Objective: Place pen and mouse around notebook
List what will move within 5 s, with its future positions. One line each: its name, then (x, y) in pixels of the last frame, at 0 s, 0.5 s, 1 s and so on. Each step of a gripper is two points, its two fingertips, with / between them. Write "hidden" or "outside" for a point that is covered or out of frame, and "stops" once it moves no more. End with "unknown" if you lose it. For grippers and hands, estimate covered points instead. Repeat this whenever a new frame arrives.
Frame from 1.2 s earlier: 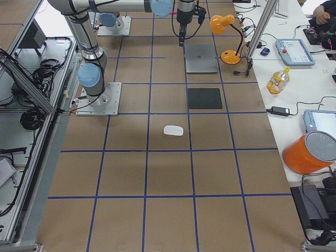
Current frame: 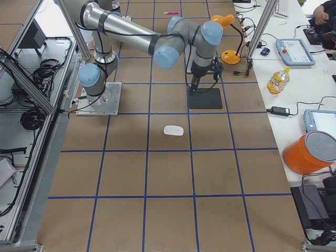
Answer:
white computer mouse: (173, 130) (173, 130) (173, 130) (173, 130) (173, 130) (185, 118) (198, 106) (208, 96) stops
pink pen: (171, 13) (171, 13) (171, 13) (171, 13) (171, 13) (171, 17) (171, 21) (171, 24) hidden hidden hidden
left gripper: outside (175, 7)/(175, 4) (174, 9)/(174, 6) (173, 11)/(173, 8) (171, 14)/(171, 11) (171, 18)/(171, 15) (172, 22)/(170, 20) (172, 27)/(170, 25) (173, 35)/(170, 35) (174, 44)/(171, 44) (174, 51)/(171, 51)
right gripper: (192, 95)/(192, 88) (189, 123)/(190, 116) (185, 134)/(186, 126) (180, 135)/(181, 127) (176, 136)/(176, 128) (188, 124)/(188, 116) (201, 110)/(200, 103) (211, 99)/(210, 92) (210, 98)/(209, 91) (208, 97)/(208, 91) (204, 88)/(204, 82)

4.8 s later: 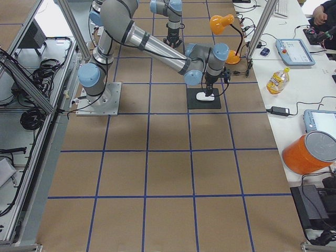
right gripper: (208, 97)/(207, 90) (201, 80)/(201, 74) (195, 53)/(195, 48) (192, 46)/(192, 41) (188, 43)/(188, 38) stops

